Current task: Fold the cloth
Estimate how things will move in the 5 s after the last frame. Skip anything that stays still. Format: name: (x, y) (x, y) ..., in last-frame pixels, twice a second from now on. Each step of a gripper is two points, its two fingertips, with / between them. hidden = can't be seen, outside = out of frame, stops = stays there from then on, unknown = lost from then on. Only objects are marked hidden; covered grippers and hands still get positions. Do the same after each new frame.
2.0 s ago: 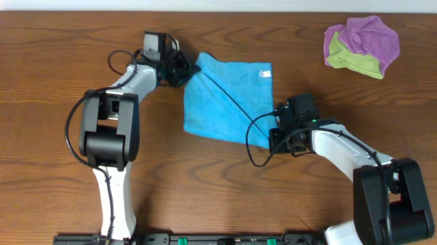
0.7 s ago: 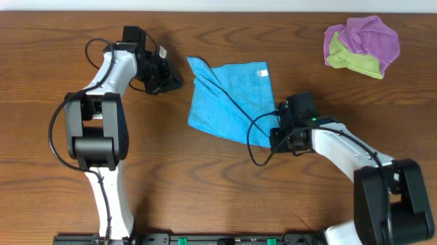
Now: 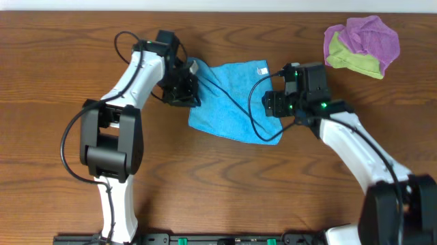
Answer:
blue cloth: (234, 101) (234, 101) (234, 101) (234, 101) (234, 101) (236, 99) (240, 94) stops
robot's left gripper: (197, 106)/(200, 105) (196, 118)/(199, 118) (193, 126)/(198, 126) (192, 131)/(196, 131) (192, 131)/(196, 131) (193, 131)/(196, 131) (193, 131)/(196, 131) (192, 131)/(197, 131) (182, 110)/(189, 109) (178, 112)/(183, 110) (177, 135)/(199, 120)
robot's right gripper: (263, 99)/(286, 97) (263, 78)/(286, 75) (259, 75)/(280, 72) (258, 70)/(275, 67) (264, 67)/(264, 67) (271, 65)/(271, 65) (284, 60)/(284, 60) (271, 64)/(300, 62) (280, 69)/(313, 73) (313, 118)/(343, 129) (304, 128)/(328, 138)

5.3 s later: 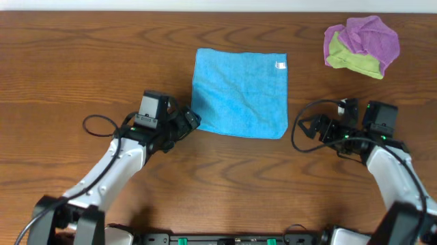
blue cloth: (240, 93) (240, 93) (240, 93) (240, 93) (240, 93) (240, 94) (240, 96) (240, 102) (239, 115) (239, 117) (240, 110)
robot's left gripper: (179, 135)/(200, 118) (181, 129)/(198, 110) (184, 124)/(200, 104) (188, 120)/(203, 100) (191, 120)/(204, 101) (199, 123)/(206, 114) (200, 125)/(200, 124) (198, 136)/(198, 136) (196, 154)/(196, 153) (193, 145)/(194, 145) (192, 125)/(192, 125)
robot's right gripper: (300, 121)/(320, 132) (281, 117)/(299, 129) (273, 118)/(293, 129) (270, 116)/(288, 127) (266, 117)/(284, 127) (271, 122)/(280, 128) (276, 128)/(276, 128) (276, 140)/(276, 140) (278, 154)/(278, 154) (278, 149)/(278, 149) (280, 131)/(280, 131)

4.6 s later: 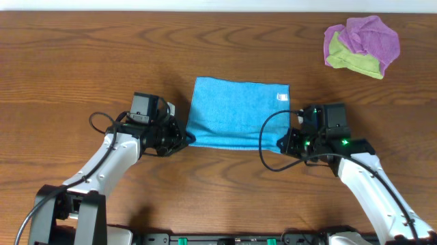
blue cloth: (240, 114) (240, 109) (241, 104) (241, 101) (242, 99) (242, 99) (239, 98) (234, 97) stops
robot's left gripper: (194, 139)/(194, 139) (193, 117)/(193, 117) (198, 99)/(198, 98) (198, 86)/(199, 85) (198, 85)/(199, 84) (201, 85)/(201, 85) (202, 86)/(202, 85) (191, 83)/(210, 69) (180, 89)/(201, 75) (186, 82)/(195, 76) (199, 82)/(199, 82)
robot's right gripper: (279, 143)/(279, 143) (281, 130)/(281, 130) (283, 117)/(283, 117) (281, 100)/(281, 100) (281, 97)/(281, 97) (282, 97)/(282, 97) (283, 92)/(284, 93) (277, 88)/(303, 96) (280, 90)/(308, 98) (274, 98)/(299, 112) (273, 96)/(295, 114)

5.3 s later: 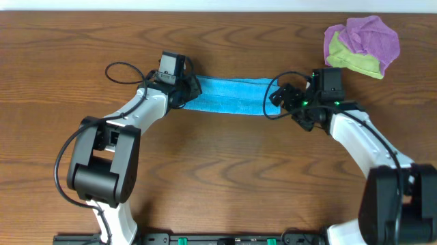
blue cloth: (231, 96) (231, 96) (231, 96) (230, 95) (228, 95) (224, 94) (218, 93) (212, 93) (209, 92) stops
robot's left gripper: (196, 89)/(196, 88) (189, 89)/(189, 89) (189, 95)/(189, 94) (188, 95)/(189, 95) (188, 96)/(188, 96) (188, 96)/(188, 96) (188, 96)/(188, 96) (188, 96)/(188, 96) (188, 98)/(188, 98) (188, 96)/(188, 96) (184, 89)/(185, 89)
robot's right gripper: (271, 97)/(292, 115) (267, 95)/(287, 114) (264, 95)/(282, 114) (263, 94)/(277, 109) (265, 99)/(265, 99) (260, 92)/(260, 92) (241, 84)/(241, 84) (226, 88)/(226, 88) (219, 87)/(219, 87) (219, 83)/(219, 83) (209, 85)/(209, 85)

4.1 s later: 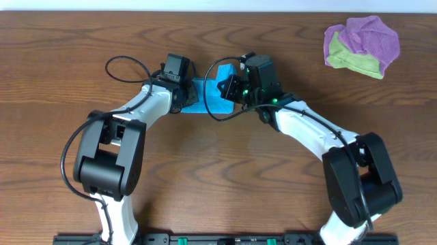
blue cloth: (208, 92) (207, 92) (205, 92) (204, 92) (203, 92) (203, 93) (201, 94) (198, 94) stops
robot's left gripper: (188, 98)/(188, 97) (188, 94)/(188, 94) (178, 85)/(178, 85) (160, 79)/(161, 78) (151, 73)/(151, 73) (148, 73)/(149, 72) (148, 73)/(149, 72) (148, 73)/(149, 72) (143, 72)/(150, 69) (126, 78)/(154, 64) (125, 83)/(152, 66)
robot's right gripper: (219, 85)/(219, 85) (217, 84)/(217, 84) (206, 83)/(206, 83) (200, 86)/(200, 86) (193, 88)/(193, 88) (189, 92)/(189, 92) (185, 96)/(188, 97) (173, 98)/(194, 100) (172, 86)/(197, 87) (243, 67)/(275, 64) (299, 108)/(336, 107)

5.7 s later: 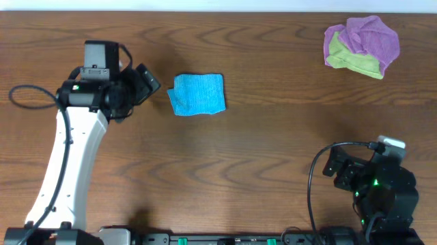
blue cloth: (197, 95) (197, 95) (197, 95) (197, 95) (197, 95) (198, 94) (200, 93) (200, 92) (174, 89) (148, 87) (122, 84)
robot's left gripper: (130, 104)/(155, 83) (126, 128)/(148, 103) (154, 141)/(163, 117) (169, 135)/(174, 111) (173, 123)/(177, 100) (179, 112)/(184, 89) (183, 106)/(187, 91) (187, 98)/(187, 98) (180, 93)/(180, 93) (145, 83)/(145, 83) (102, 82)/(102, 82)

